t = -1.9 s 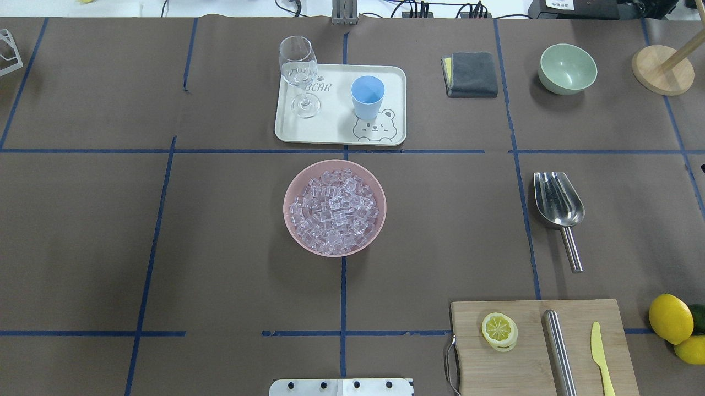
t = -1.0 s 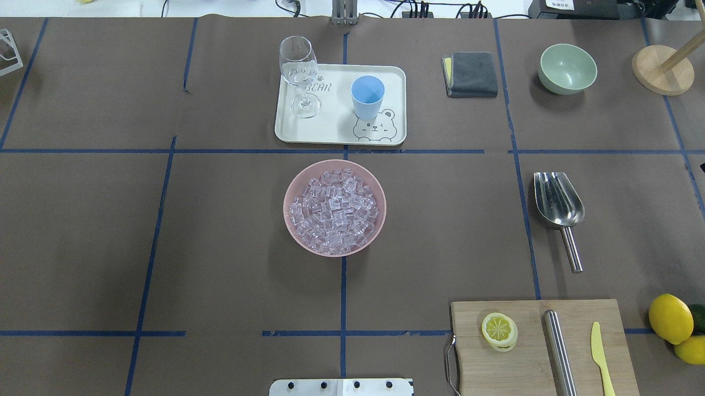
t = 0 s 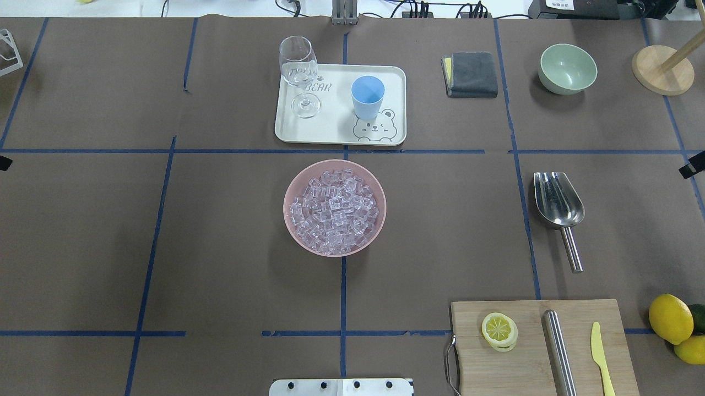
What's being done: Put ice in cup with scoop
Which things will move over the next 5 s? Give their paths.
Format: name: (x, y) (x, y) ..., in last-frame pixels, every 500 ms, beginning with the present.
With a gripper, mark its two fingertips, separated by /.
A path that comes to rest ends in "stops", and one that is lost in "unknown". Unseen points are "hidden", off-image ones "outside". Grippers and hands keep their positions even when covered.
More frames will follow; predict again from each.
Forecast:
robot's left gripper: outside/(9, 167) (73, 164)/(87, 189) (168, 174)/(179, 204) (231, 191)/(237, 227) (251, 206)/(254, 243) (254, 206)/(258, 242) (258, 201)/(261, 238) stops
robot's right gripper: (683, 174)/outside (679, 176)/outside (669, 177)/(703, 166) (638, 182)/(676, 177) (617, 208)/(658, 207) (572, 234)/(613, 238) (544, 245)/(587, 249) (537, 252)/(580, 256) (545, 255)/(586, 259) (551, 257)/(578, 259) (558, 257)/(569, 258)

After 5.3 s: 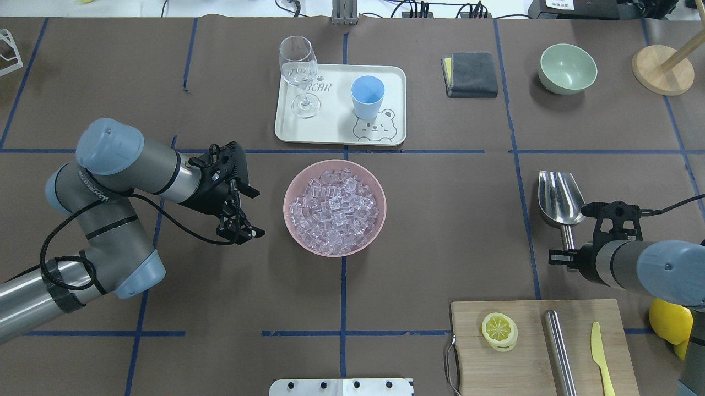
metal scoop: (563, 208) (551, 199) (525, 196) (494, 191) (461, 186) (428, 181) (407, 185) (403, 200) (400, 207) (393, 211) (385, 214)
robot's left gripper: (258, 198)/(262, 234) (259, 198)/(263, 235) (265, 194)/(270, 231) (269, 197)/(273, 234) (269, 197)/(273, 234) (270, 196)/(274, 234) stops
robot's right gripper: (556, 256)/(566, 257) (552, 250)/(562, 250) (546, 247)/(555, 244) (520, 244)/(528, 238) (486, 230)/(493, 223) (470, 216)/(476, 207) (469, 212)/(473, 200) (471, 214)/(473, 202) (461, 214)/(464, 202) (452, 216)/(455, 203) (451, 221)/(453, 208)

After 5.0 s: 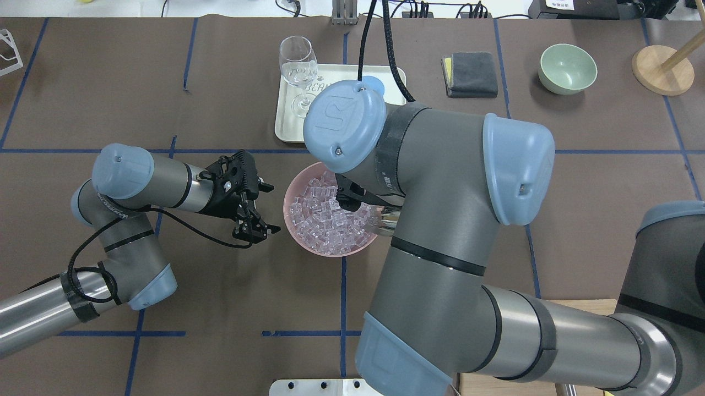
metal scoop: (384, 215) (372, 217) (362, 218) stops
robot's right gripper: (451, 221)/(452, 208) (440, 221)/(442, 209) (431, 230)/(433, 218) (423, 235)/(425, 223) (422, 232)/(424, 221) (421, 229)/(423, 218) (416, 231)/(419, 221) (416, 235)/(419, 225) (414, 237)/(416, 227) (413, 240)/(416, 230) (407, 240)/(411, 230)

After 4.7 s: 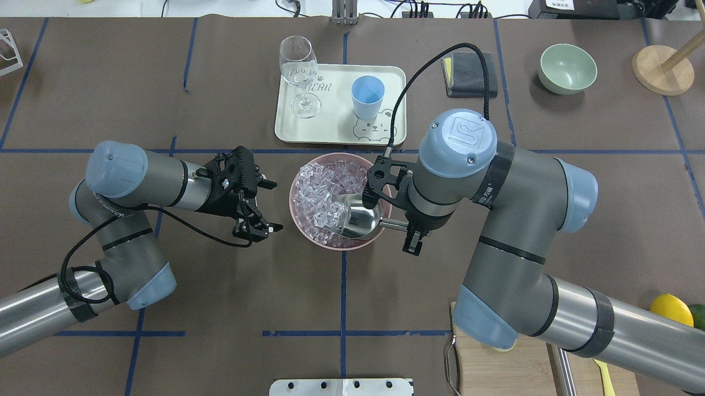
metal scoop: (362, 218) (362, 216) (361, 212) (362, 204) (362, 201) (361, 213) (362, 223) (362, 222) (365, 207) (387, 166) (400, 141)
clear ice cube: (312, 204) (311, 202) (310, 198) (310, 189) (310, 184) (310, 190) (314, 199) (313, 196) (312, 183) (326, 151) (285, 155)
cluster of clear ice cubes: (328, 213) (328, 211) (326, 207) (328, 198) (329, 193) (329, 201) (331, 208) (330, 206) (334, 193) (364, 160) (381, 133)
robot's left gripper: (276, 189)/(281, 228) (275, 188)/(280, 227) (273, 187)/(277, 226) (272, 186)/(277, 225) (272, 186)/(276, 225) (272, 185)/(276, 224) (272, 184)/(276, 223) (271, 185)/(275, 224) (270, 184)/(274, 223) (263, 175)/(268, 214) (259, 169)/(264, 208)
robot's right gripper: (411, 240)/(414, 231) (406, 239)/(409, 230) (404, 240)/(408, 231) (403, 231)/(407, 223) (403, 228)/(408, 219) (401, 240)/(405, 231) (400, 256)/(405, 247) (400, 257)/(405, 248) (400, 246)/(405, 237) (425, 207)/(432, 199) (431, 188)/(440, 181)

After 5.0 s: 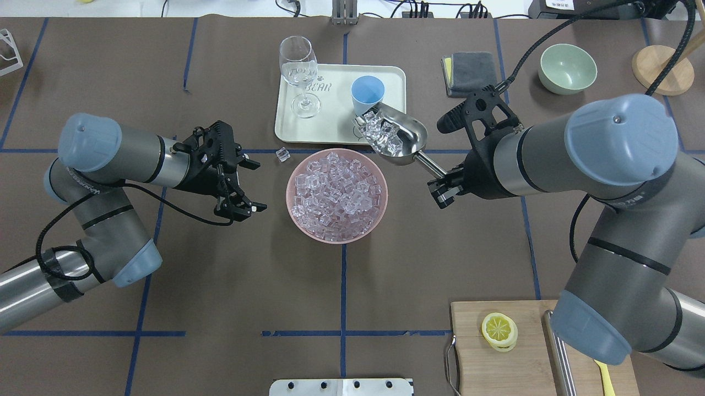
metal scoop: (401, 140) (404, 109) (408, 100) (404, 96) (401, 93) (400, 92) (399, 91) (419, 91) (466, 106) (516, 126) (573, 144)
cluster of clear ice cubes: (381, 132) (386, 100) (394, 91) (390, 89) (385, 88) (377, 92) (369, 97) stops
robot's left gripper: (259, 169)/(264, 208) (256, 169)/(261, 208) (248, 167)/(253, 205) (246, 164)/(251, 202) (245, 165)/(250, 203) (245, 167)/(250, 204) (245, 167)/(250, 204) (231, 153)/(239, 189) (176, 124)/(191, 156) (104, 108)/(127, 136) (21, 115)/(52, 139)
robot's right gripper: (431, 187)/(440, 180) (426, 155)/(435, 150) (428, 143)/(437, 139) (427, 138)/(436, 133) (426, 132)/(435, 127) (427, 131)/(436, 125) (425, 122)/(433, 116) (444, 122)/(452, 116) (485, 140)/(495, 136) (531, 165)/(541, 163) (577, 185)/(587, 185)

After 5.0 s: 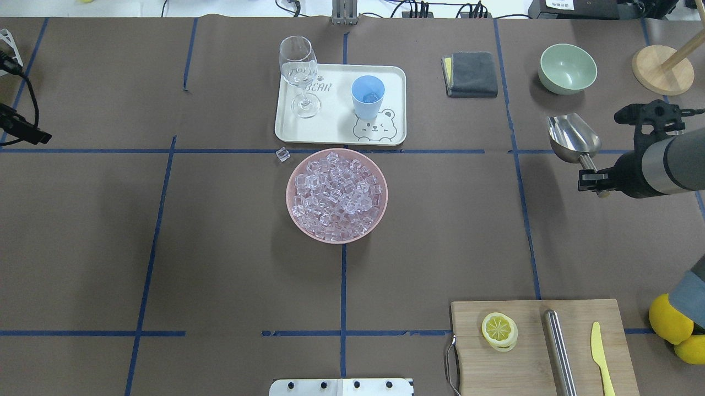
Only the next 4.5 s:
metal scoop: (576, 145) (567, 169) (559, 193) (557, 198) stops
robot's left gripper: (18, 117)/(50, 140) outside/(6, 157) outside/(5, 164) outside/(7, 163) outside/(10, 158) outside/(8, 156) outside outside outside outside
robot's right gripper: (578, 186)/(588, 186) (572, 209)/(582, 209) (559, 237)/(569, 238) (557, 244)/(567, 244) (555, 245)/(565, 245) (542, 247)/(582, 249) (570, 233)/(613, 235) (644, 187)/(689, 184) outside outside

